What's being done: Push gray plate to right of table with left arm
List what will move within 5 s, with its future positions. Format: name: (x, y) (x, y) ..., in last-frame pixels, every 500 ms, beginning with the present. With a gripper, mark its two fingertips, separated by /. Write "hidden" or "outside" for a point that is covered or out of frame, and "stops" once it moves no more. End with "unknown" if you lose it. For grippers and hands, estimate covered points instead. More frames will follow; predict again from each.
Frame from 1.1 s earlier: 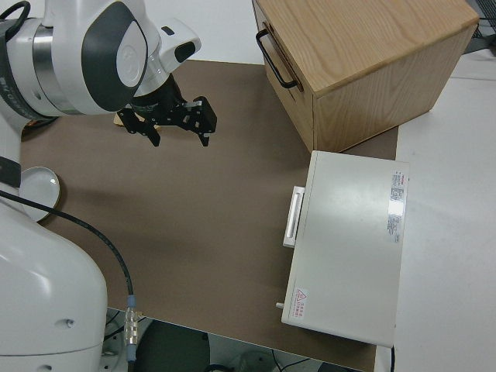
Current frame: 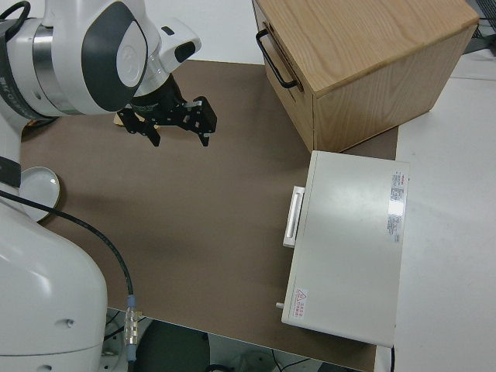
gray plate: (33, 195) (33, 195) (33, 195) (33, 195) (33, 195) (33, 195) (33, 195) (33, 195) (33, 195) (50, 197) (73, 199)
left gripper: outside outside outside outside outside outside (11, 203)/(6, 206) (11, 203)/(7, 206) (10, 204)/(8, 206) (27, 205)/(25, 207) (51, 206)/(49, 209)

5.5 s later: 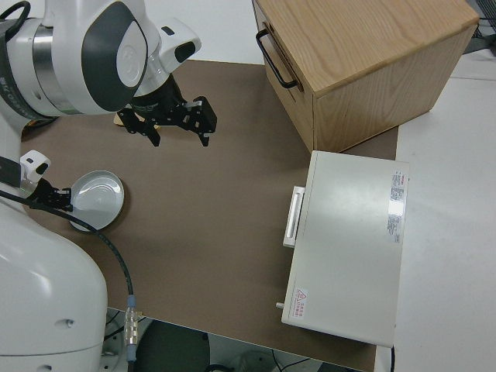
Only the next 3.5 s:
gray plate: (95, 202) (121, 200) (146, 199) stops
left gripper: (73, 208)/(71, 211) (98, 209)/(96, 212) (123, 211)/(121, 214) (126, 207)/(111, 214) (129, 203)/(101, 215) (85, 181)/(56, 190) (47, 162)/(17, 168) outside

